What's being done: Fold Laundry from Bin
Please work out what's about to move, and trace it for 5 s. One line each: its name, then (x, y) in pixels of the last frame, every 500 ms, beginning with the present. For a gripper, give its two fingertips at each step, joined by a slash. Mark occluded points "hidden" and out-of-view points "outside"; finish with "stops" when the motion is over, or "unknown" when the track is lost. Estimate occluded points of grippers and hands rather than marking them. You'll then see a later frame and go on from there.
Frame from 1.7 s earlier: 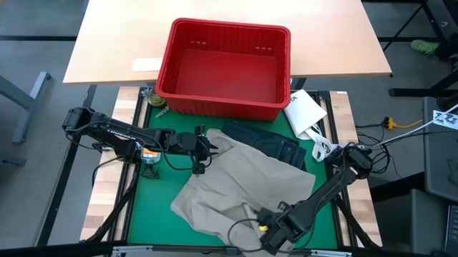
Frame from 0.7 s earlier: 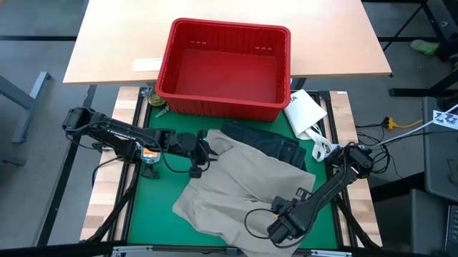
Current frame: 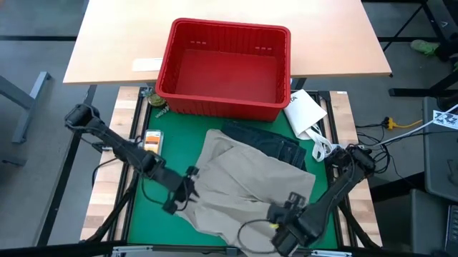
left gripper: (200, 197)/(196, 202) (197, 206)/(191, 214) (195, 215)/(185, 225) (193, 215)/(182, 227) (190, 214)/(180, 225) stops
right gripper: (274, 206)/(267, 213) (267, 218)/(260, 225) (259, 230)/(253, 237) (261, 230)/(255, 236) (265, 227)/(260, 232) (268, 226)/(264, 230) (268, 234)/(261, 239) (265, 250)/(256, 255) (262, 250)/(253, 255) (259, 249)/(250, 255) (257, 249)/(248, 255)

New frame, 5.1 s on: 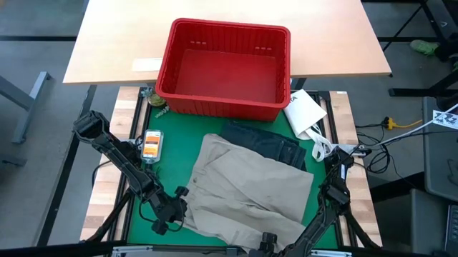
beige shorts: (244, 196) (244, 196) (244, 196) (244, 196) (243, 196) (242, 197) (242, 198) (245, 190) stops
left gripper: (188, 213)/(178, 225) (188, 215)/(177, 227) (182, 214)/(172, 227) (179, 211)/(172, 222) (176, 210)/(172, 216) (174, 211)/(172, 215) (171, 207)/(169, 210) (177, 182)/(175, 185) (186, 159)/(185, 163) (199, 145)/(197, 148) (205, 139)/(204, 143)
right gripper: (257, 249)/(248, 255) (257, 246)/(247, 253) (257, 246)/(247, 253) (257, 246)/(247, 253) (253, 249)/(249, 253) outside (258, 253)/(254, 256) (270, 232)/(267, 235) (271, 209)/(268, 213) (277, 190)/(274, 193) (277, 183)/(274, 186)

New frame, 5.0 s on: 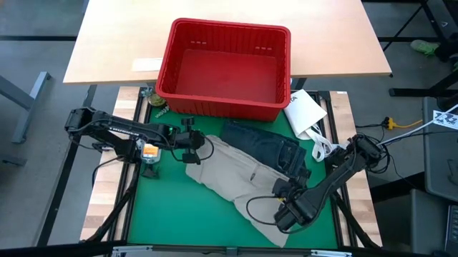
left gripper: (205, 139)/(204, 143) (206, 138)/(205, 142) (206, 136)/(205, 143) (211, 145)/(210, 153) (216, 154)/(214, 163) (221, 163)/(219, 173) (220, 156)/(218, 166) (218, 149)/(217, 159) (217, 141)/(216, 151) (217, 138)/(216, 148) (216, 136)/(215, 146)
right gripper: (277, 183)/(274, 186) (273, 176)/(270, 180) (273, 171)/(268, 177) (269, 170)/(263, 177) (265, 168)/(258, 176) (261, 167)/(253, 176) (261, 172)/(254, 180) (262, 177)/(254, 185) (262, 181)/(255, 190) (274, 179)/(267, 188) (276, 181)/(269, 190)

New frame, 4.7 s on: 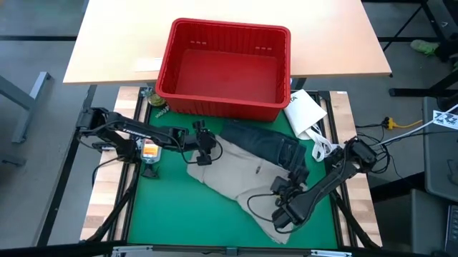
left gripper: (217, 137)/(216, 146) (215, 135)/(214, 145) (213, 134)/(212, 144) (210, 148)/(208, 159) (210, 173)/(206, 183) (212, 173)/(207, 184) (210, 171)/(205, 183) (210, 171)/(205, 183) (209, 173)/(205, 182) (206, 176)/(203, 181) (201, 178)/(198, 184)
right gripper: (278, 178)/(271, 187) (275, 183)/(268, 191) (272, 187)/(264, 195) (266, 201)/(257, 209) (264, 223)/(255, 229) (266, 227)/(257, 233) (265, 231)/(256, 238) (262, 233)/(253, 239) (262, 231)/(255, 236) (261, 234)/(258, 238) (262, 238)/(258, 242)

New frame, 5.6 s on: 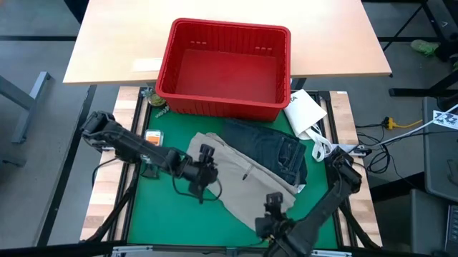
beige shorts: (242, 185) (242, 185) (242, 185) (242, 185) (242, 185) (242, 185) (242, 185) (242, 185) (238, 186) (224, 184) (210, 180)
left gripper: (218, 171)/(216, 177) (225, 153)/(223, 159) (229, 136)/(228, 142) (225, 142)/(224, 148) (215, 148)/(214, 155) (212, 163)/(210, 170) (207, 174)/(204, 180) (202, 178)/(198, 183) (196, 175)/(193, 179) (190, 165)/(188, 169) (186, 156)/(184, 160)
right gripper: (260, 218)/(255, 223) (252, 199)/(247, 204) (247, 182)/(242, 187) (245, 186)/(240, 191) (258, 211)/(253, 216) (264, 234)/(258, 239) (266, 235)/(260, 240) (265, 234)/(260, 238) (259, 235)/(256, 239) (254, 232)/(251, 236) (252, 226)/(248, 230)

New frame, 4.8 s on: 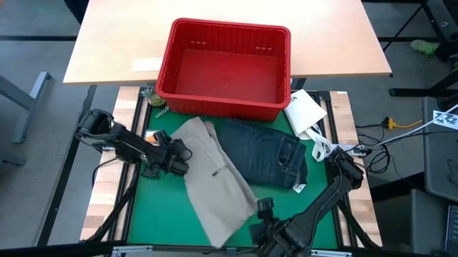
left gripper: (187, 158)/(185, 162) (187, 155)/(184, 160) (193, 159)/(189, 167) (196, 165)/(192, 173) (198, 167)/(194, 175) stops
right gripper: (253, 226)/(250, 229) (250, 228)/(247, 234) (249, 237)/(247, 244) (241, 234)/(242, 242) (232, 222)/(233, 230) (235, 217)/(235, 224) (236, 216)/(236, 223) (237, 217)/(237, 223) (240, 216)/(240, 221) (241, 213)/(241, 219) (238, 211)/(238, 217)

